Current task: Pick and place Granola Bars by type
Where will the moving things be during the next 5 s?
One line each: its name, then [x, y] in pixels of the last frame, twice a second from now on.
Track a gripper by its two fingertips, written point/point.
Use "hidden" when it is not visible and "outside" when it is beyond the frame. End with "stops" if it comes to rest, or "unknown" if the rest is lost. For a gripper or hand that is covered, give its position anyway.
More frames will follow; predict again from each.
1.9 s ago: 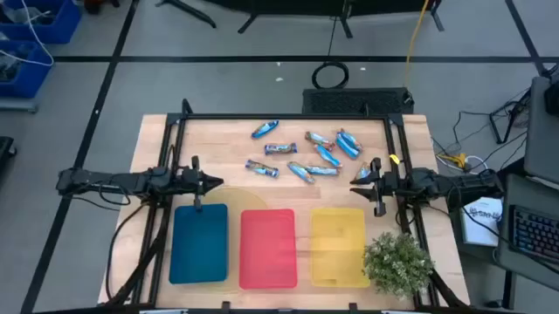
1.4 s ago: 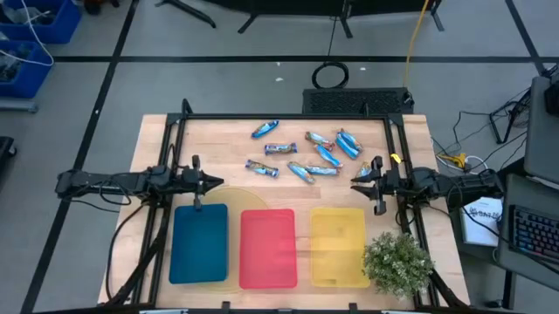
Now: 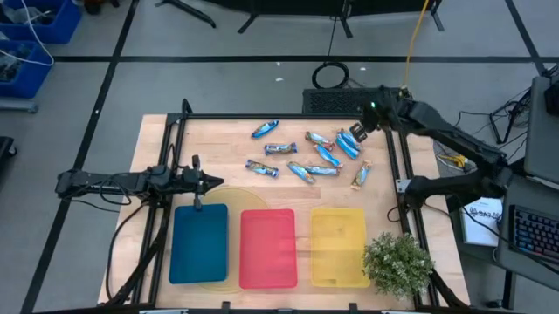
blue-wrapped granola bar: [350, 140] [350, 140] [350, 140] [350, 140] [349, 140] [348, 140] [347, 156] [345, 184] [343, 212] [339, 229] [341, 244]
robot's right gripper: [363, 116]/[367, 113] [358, 132]/[361, 130] [353, 143]/[360, 137] [352, 141]/[361, 135] [356, 146]/[365, 140] [357, 148]/[360, 145] [360, 141]/[360, 141] [357, 159]/[357, 159] [358, 213]/[358, 213] [354, 236]/[354, 236] [349, 237]/[351, 234]

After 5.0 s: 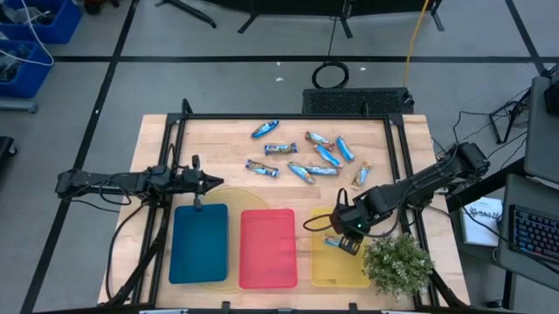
blue and tan granola bar: [361, 175] hidden hidden [361, 175] [361, 175] [360, 175] [353, 166] [347, 175] [346, 199] [344, 224] [345, 230]
robot's right gripper: [349, 237]/[351, 234] [350, 184]/[354, 179] [357, 165]/[365, 160] [363, 171]/[373, 166] [355, 172]/[365, 168] [360, 174]/[362, 173] [354, 163]/[355, 162] [329, 183]/[329, 182] [335, 231]/[335, 231] [347, 231]/[348, 229] [328, 227]/[330, 219]

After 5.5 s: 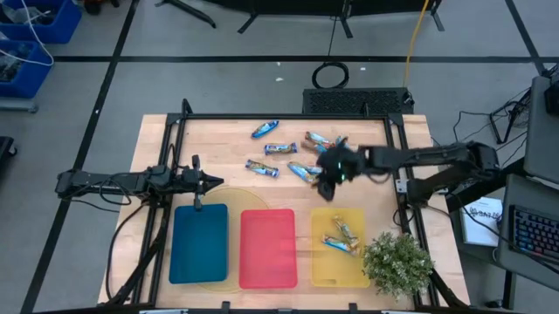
blue-wrapped granola bar: [328, 155] [328, 155] [328, 155] [328, 155] [328, 154] [332, 175] [336, 219] hidden hidden [338, 234] [338, 234]
robot's right gripper: [312, 181]/[315, 175] [322, 155]/[327, 148] [325, 161]/[330, 153] [328, 162]/[332, 156] [334, 161]/[335, 161] [338, 177]/[338, 177] [344, 228]/[344, 228] [344, 240]/[345, 240] [337, 233]/[340, 226] [311, 198]/[314, 191] [305, 168]/[309, 160]

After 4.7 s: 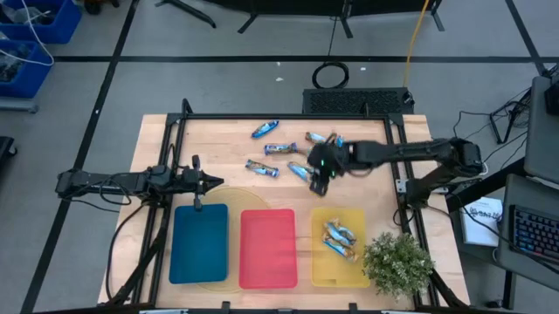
blue-wrapped granola bar: [301, 172] [301, 172] [301, 172] [298, 173] [295, 174] [301, 196] [313, 231] [326, 266] [330, 266] [335, 266] [339, 266]
robot's right gripper: [310, 176]/[314, 168] [305, 174]/[309, 166] [308, 185]/[311, 177] [308, 180]/[309, 176] [306, 180]/[306, 180] [316, 196]/[316, 196] [347, 241]/[347, 241] [341, 277]/[341, 277] [354, 271]/[354, 271] [345, 271]/[346, 269] [327, 248]/[329, 240]

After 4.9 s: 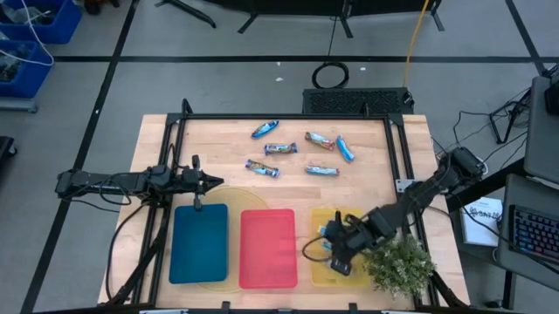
blue-wrapped granola bar: [344, 148] [344, 148] [344, 148] [344, 148] [344, 148] [344, 148] [335, 151] [315, 166] [297, 195] [280, 224] [274, 237]
robot's right gripper: [332, 255]/[335, 247] [316, 175]/[319, 167] [344, 139]/[349, 134] [340, 148]/[346, 142] [346, 155]/[353, 150] [348, 160]/[351, 157] [350, 154]/[350, 154] [317, 184]/[317, 184] [292, 229]/[292, 229] [288, 238]/[288, 238] [285, 236]/[283, 229]

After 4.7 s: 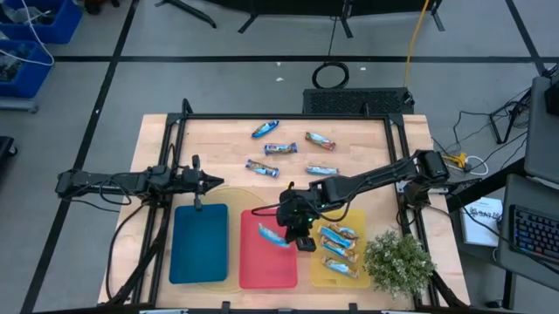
pale blue granola bar: [322, 170] [322, 170] [322, 170] [322, 170] [322, 171] [314, 181] [302, 199] [289, 216] [277, 231] [272, 233] [273, 234]
robot's right gripper: [286, 241]/[285, 238] [296, 207]/[295, 199] [319, 167]/[322, 160] [322, 172]/[324, 165] [324, 172]/[327, 165] [326, 176]/[328, 171] [313, 174]/[313, 173] [295, 215]/[295, 215] [285, 235]/[285, 235] [279, 233]/[279, 233] [276, 236]/[274, 229]

